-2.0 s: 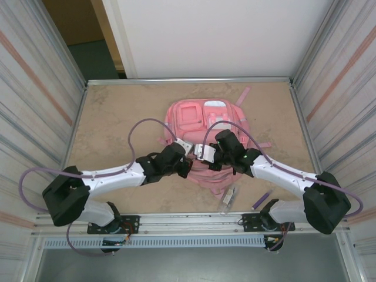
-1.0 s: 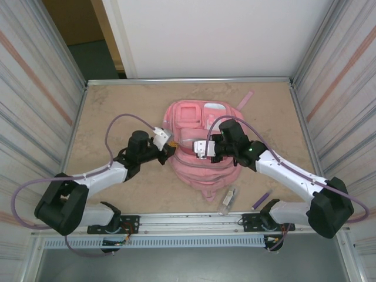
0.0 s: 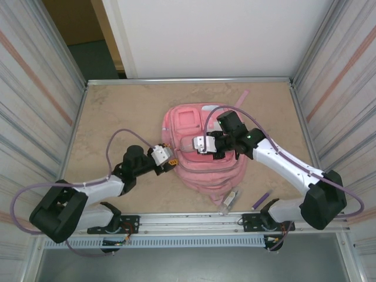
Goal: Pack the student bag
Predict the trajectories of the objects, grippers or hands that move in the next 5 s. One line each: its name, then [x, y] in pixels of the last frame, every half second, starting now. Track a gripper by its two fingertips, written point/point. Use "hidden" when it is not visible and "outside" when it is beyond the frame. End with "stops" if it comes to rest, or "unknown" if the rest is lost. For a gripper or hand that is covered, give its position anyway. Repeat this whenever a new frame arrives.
pink backpack: [204, 148] [204, 148] [205, 147] [201, 144] [196, 140] [195, 138] [196, 138] stops
small clear plastic case: [230, 200] [230, 200] [230, 200] [230, 200] [230, 200] [230, 201] [229, 197] [223, 174] [229, 182] [240, 199] [244, 205]
robot's left gripper: [171, 147]/[177, 157] [185, 148]/[187, 161] [196, 146]/[197, 148] [179, 124]/[180, 125] [176, 124]/[177, 124] [183, 128]/[184, 129] [185, 130]/[186, 131] [187, 129]/[188, 129] [190, 131]/[191, 132] [186, 131]/[187, 131] [186, 132]/[187, 133]
robot's right gripper: [200, 148]/[200, 147] [200, 152]/[200, 151] [199, 153]/[201, 144] [232, 135]/[252, 140] [236, 175]/[253, 191] [230, 187]/[241, 199] [233, 187]/[239, 196] [223, 150]/[228, 161] [219, 132]/[229, 148] [236, 176]/[249, 195] [237, 191]/[249, 210]

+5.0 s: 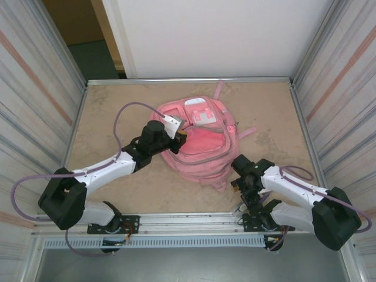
small clear plastic case: [244, 205] [242, 198] [232, 178] [216, 149] [202, 140] stops
robot's left gripper: [186, 132]/[187, 133] [186, 132]/[187, 133] [186, 132]/[187, 133] [187, 133]/[188, 134] [189, 134]/[190, 134] [190, 134]/[191, 135] [194, 137]/[195, 137] stops
robot's right gripper: [237, 191]/[249, 210] [237, 190]/[243, 202] [234, 183]/[238, 192] [215, 141]/[219, 151] [198, 136]/[205, 150] [227, 138]/[237, 158] [268, 174]/[275, 195] [258, 183]/[265, 200] [257, 183]/[264, 198] [257, 185]/[266, 201] [255, 190]/[262, 203]

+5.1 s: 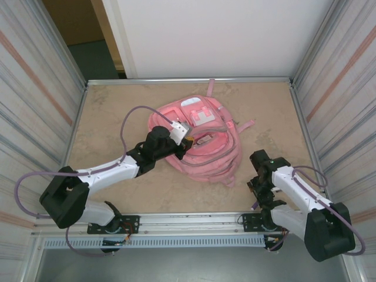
pink backpack: [197, 139] [197, 139] [197, 139] [197, 139] [197, 140] [196, 139] [193, 138] [193, 138] [193, 138] [189, 137] [181, 135]
purple marker: [260, 200] [255, 195] [245, 172] [222, 149] [208, 145] [205, 143] [204, 139] [206, 138] hidden hidden hidden
robot's left gripper: [193, 137]/[194, 138] [192, 137]/[193, 138] [193, 138]/[194, 138] [195, 137]/[196, 137] [196, 136]/[197, 137] [197, 138]/[198, 139] [196, 137]/[197, 137] [197, 144]/[201, 149] [176, 143]/[185, 144] [175, 151]/[184, 149] [170, 148]/[171, 148]
robot's right gripper: [254, 191]/[260, 202] [252, 192]/[254, 197] [247, 171]/[248, 173] [218, 145]/[219, 147] [208, 144]/[208, 146] [202, 141]/[203, 144] [204, 135]/[209, 143] [228, 136]/[236, 146] [226, 140]/[237, 147] [220, 140]/[224, 142] [206, 134]/[208, 136]

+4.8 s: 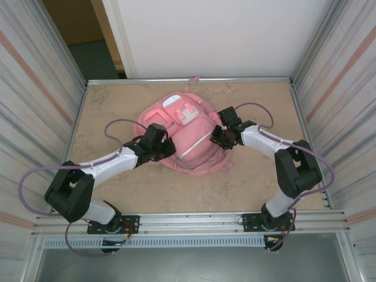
pink backpack: [184, 135] [176, 135] [174, 136] [174, 136] [175, 136] [175, 136] [174, 135] [173, 133] [175, 130] stops
robot's left gripper: [175, 148]/[175, 148] [170, 151]/[170, 151] [174, 152]/[174, 152] [174, 152]/[174, 152] [174, 151]/[174, 151] [174, 150]/[174, 150] [173, 149]/[173, 149] [169, 151]/[169, 151] [159, 136]/[164, 130] [155, 154]/[159, 148] [155, 147]/[155, 147]
robot's right gripper: [213, 139]/[216, 140] [200, 125]/[209, 128] [187, 153]/[199, 152] [179, 161]/[191, 160] [181, 158]/[188, 158] [181, 158]/[186, 158] [184, 157]/[184, 157] [198, 156]/[198, 156] [175, 153]/[175, 153] [166, 155]/[166, 155] [174, 158]/[174, 158]

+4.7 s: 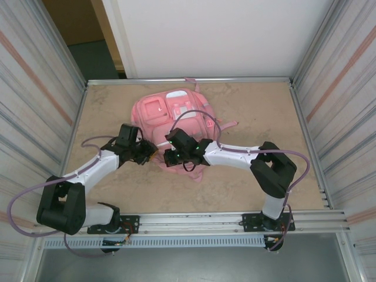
pink backpack: [175, 130] [178, 129] [181, 129] [182, 129] [182, 128] [181, 130] [179, 131] [177, 134] [171, 137] [174, 137] [178, 136]
robot's left gripper: [155, 151]/[157, 149] [153, 145]/[153, 145] [167, 150]/[175, 143] [172, 148]/[173, 148] [174, 148]/[174, 147] [169, 146]/[169, 146] [160, 142]/[160, 141] [138, 142]/[144, 134] [145, 150]/[147, 147] [151, 150]/[151, 150] [154, 146]/[154, 146]
robot's right gripper: [166, 157]/[166, 157] [185, 156]/[185, 156] [182, 156]/[183, 156] [180, 158]/[180, 158] [178, 159]/[183, 158] [188, 154]/[188, 154] [193, 151]/[193, 151] [160, 153]/[160, 153] [150, 159]/[150, 159] [171, 159]/[171, 159] [187, 150]/[188, 150]

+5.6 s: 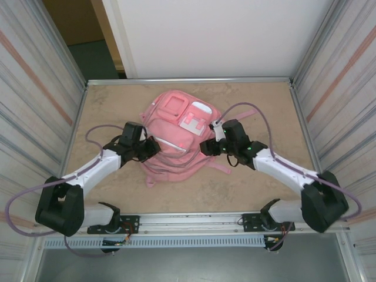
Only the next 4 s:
pink backpack: [181, 136] [193, 137] stops
robot's left gripper: [160, 148]/[160, 148] [167, 142]/[175, 140] [129, 124]/[151, 127] [120, 135]/[140, 141] [119, 129]/[138, 132] stops
robot's right gripper: [202, 143]/[211, 139] [242, 125]/[264, 127] [256, 142]/[277, 146] [252, 134]/[271, 136] [252, 131]/[271, 133] stops

